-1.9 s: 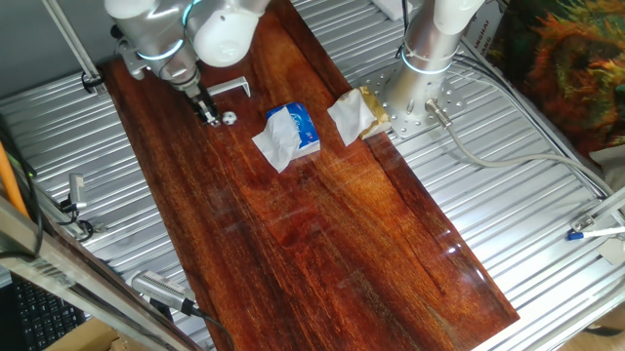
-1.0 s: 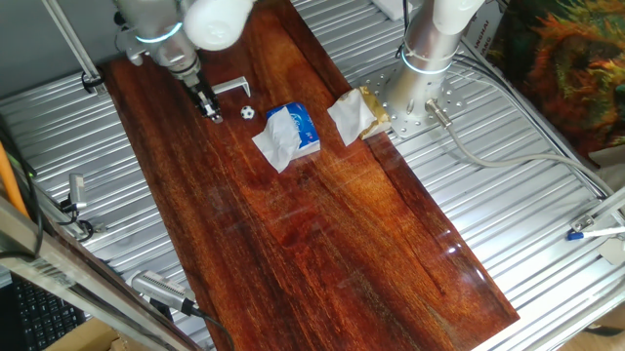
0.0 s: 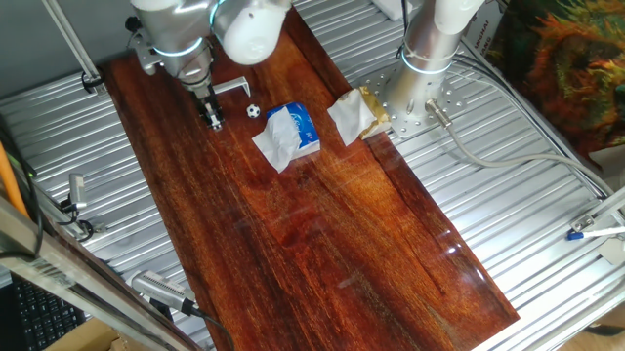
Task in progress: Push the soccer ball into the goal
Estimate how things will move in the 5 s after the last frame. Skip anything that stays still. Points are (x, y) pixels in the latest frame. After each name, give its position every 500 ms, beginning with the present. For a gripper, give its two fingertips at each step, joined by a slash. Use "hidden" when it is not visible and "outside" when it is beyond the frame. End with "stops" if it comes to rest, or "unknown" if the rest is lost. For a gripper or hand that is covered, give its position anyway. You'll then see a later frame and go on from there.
gripper: (216, 128)/(216, 128) (210, 139)/(210, 139) (211, 137)/(211, 137) (211, 136)/(211, 136) (211, 137)/(211, 137) (217, 134)/(217, 134) (233, 130)/(233, 130) (250, 126)/(250, 126) (254, 115)/(254, 115) (259, 113)/(259, 113) (266, 114)/(266, 114)

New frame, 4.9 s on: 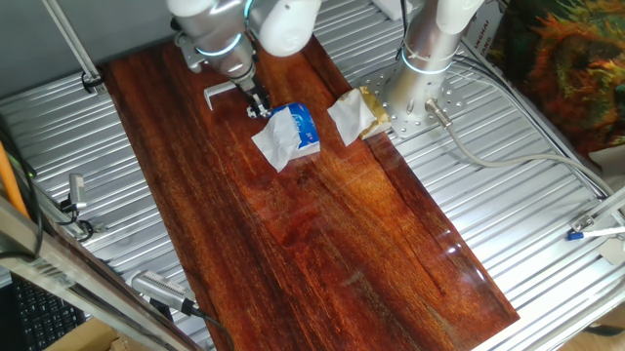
small black and white soccer ball: (253, 111) (253, 111) (248, 112) (242, 114) (227, 117) (212, 121) (201, 126) (191, 128) stops
gripper: (266, 114)/(266, 114) (265, 115)/(265, 115) (262, 116)/(262, 116) (252, 109)/(252, 109) (247, 104)/(247, 104) (246, 111)/(246, 111) (240, 125)/(240, 125) (240, 126)/(240, 126) (234, 126)/(234, 126) (215, 128)/(215, 128) (205, 129)/(205, 129)

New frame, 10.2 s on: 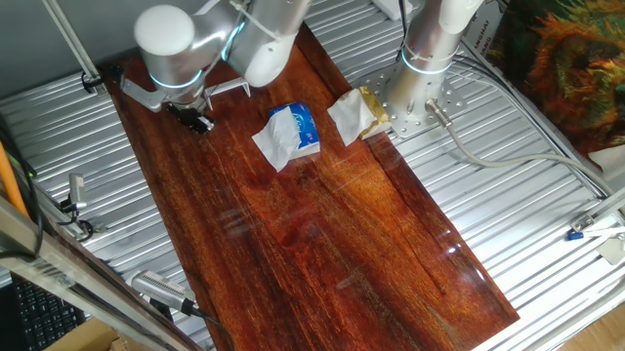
gripper: (194, 131)/(194, 131) (198, 129)/(198, 129) (203, 126)/(203, 126) (207, 122)/(207, 122) (207, 124)/(207, 124) (206, 129)/(206, 129) (208, 130)/(208, 130) (209, 132)/(209, 132) (214, 130)/(214, 130) (216, 132)/(216, 131) (222, 132)/(220, 127)

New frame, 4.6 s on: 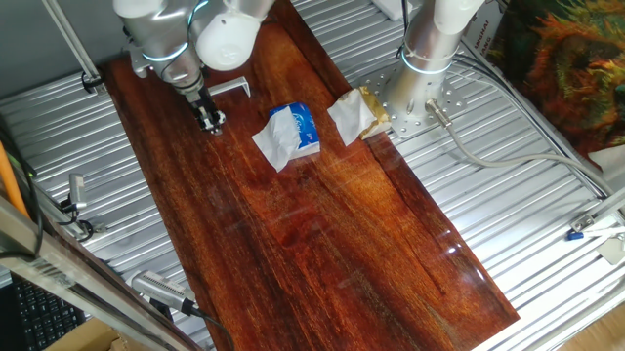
small black and white soccer ball: (218, 117) (216, 110) (214, 105) (213, 105) (213, 105) (213, 105) hidden hidden hidden hidden hidden
gripper: (217, 132)/(216, 131) (222, 133)/(220, 126) (223, 139)/(216, 116) (221, 143)/(215, 115) (222, 145)/(215, 117) (222, 145)/(213, 120) (223, 135)/(215, 125) (219, 126)/(219, 126) (215, 120)/(215, 120) stops

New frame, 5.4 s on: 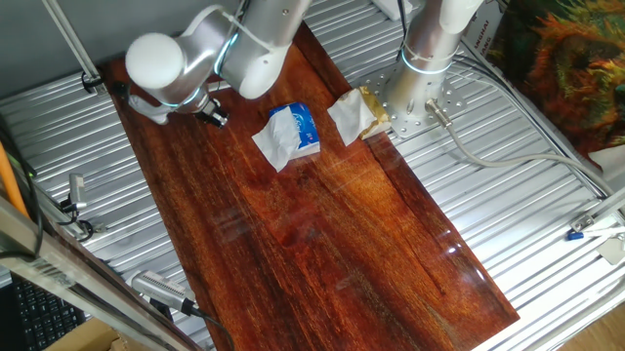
gripper: (213, 119)/(213, 119) (216, 117)/(216, 117) (216, 117)/(216, 117) (217, 118)/(214, 116) (226, 122)/(206, 109) (228, 125)/(201, 105) (220, 125)/(207, 110) (214, 121)/(211, 116) stops

